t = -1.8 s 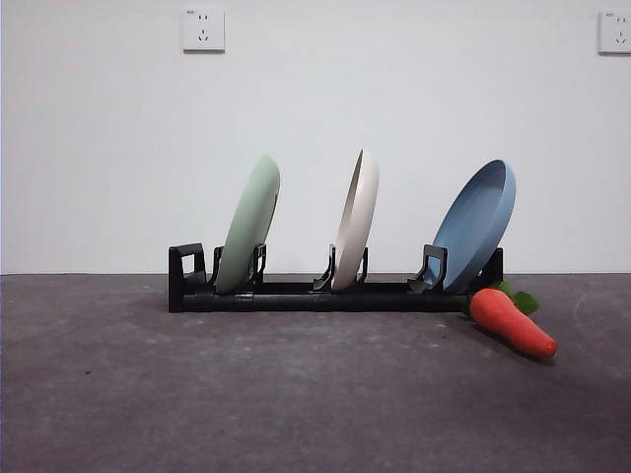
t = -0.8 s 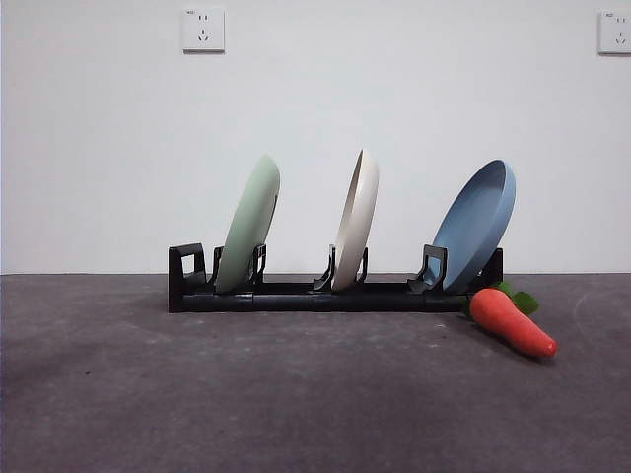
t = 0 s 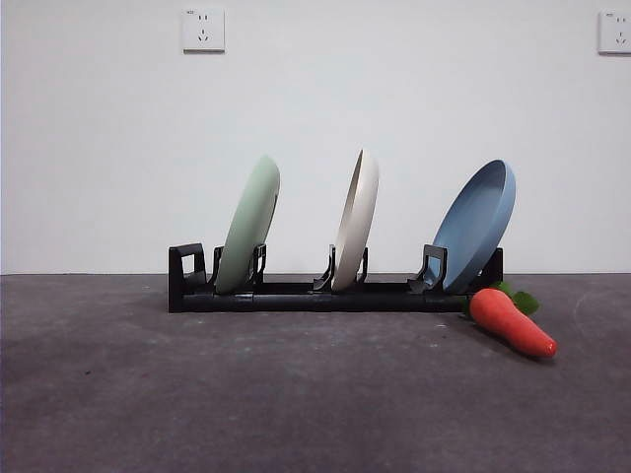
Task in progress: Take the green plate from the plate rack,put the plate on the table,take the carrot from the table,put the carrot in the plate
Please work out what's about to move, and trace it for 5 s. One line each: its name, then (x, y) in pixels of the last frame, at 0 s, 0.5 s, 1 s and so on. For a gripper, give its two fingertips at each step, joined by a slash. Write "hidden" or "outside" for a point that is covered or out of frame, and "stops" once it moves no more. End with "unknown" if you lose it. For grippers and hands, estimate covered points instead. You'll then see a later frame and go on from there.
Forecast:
green plate: (247, 225) (247, 225) (247, 225) (247, 225) (248, 222) (252, 215) (243, 84) (261, 147) (280, 267) (288, 340) (288, 340)
left gripper: outside (153, 30)/(192, 0) (202, 118)/(250, 95) (241, 180)/(280, 168) (259, 183)/(272, 179) (271, 173)/(276, 172) (262, 21)/(267, 22) (283, 117)/(289, 121) (301, 276)/(307, 285) (315, 364)/(325, 379) outside

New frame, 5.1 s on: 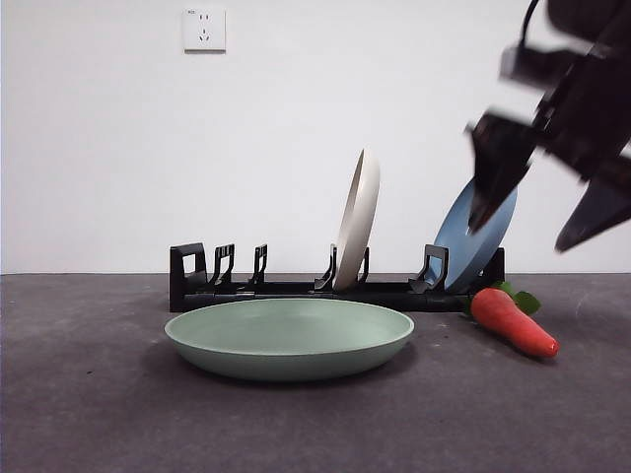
orange carrot with green leaves: (510, 319) (510, 319) (466, 318) (346, 313) (297, 318) (297, 323) stops
right gripper: (471, 233)/(558, 250) (455, 308)/(539, 314) (429, 317)/(479, 313) (313, 304)/(361, 302) (258, 314)/(317, 313) (310, 228)/(392, 250) (586, 62)/(629, 74) outside outside outside outside

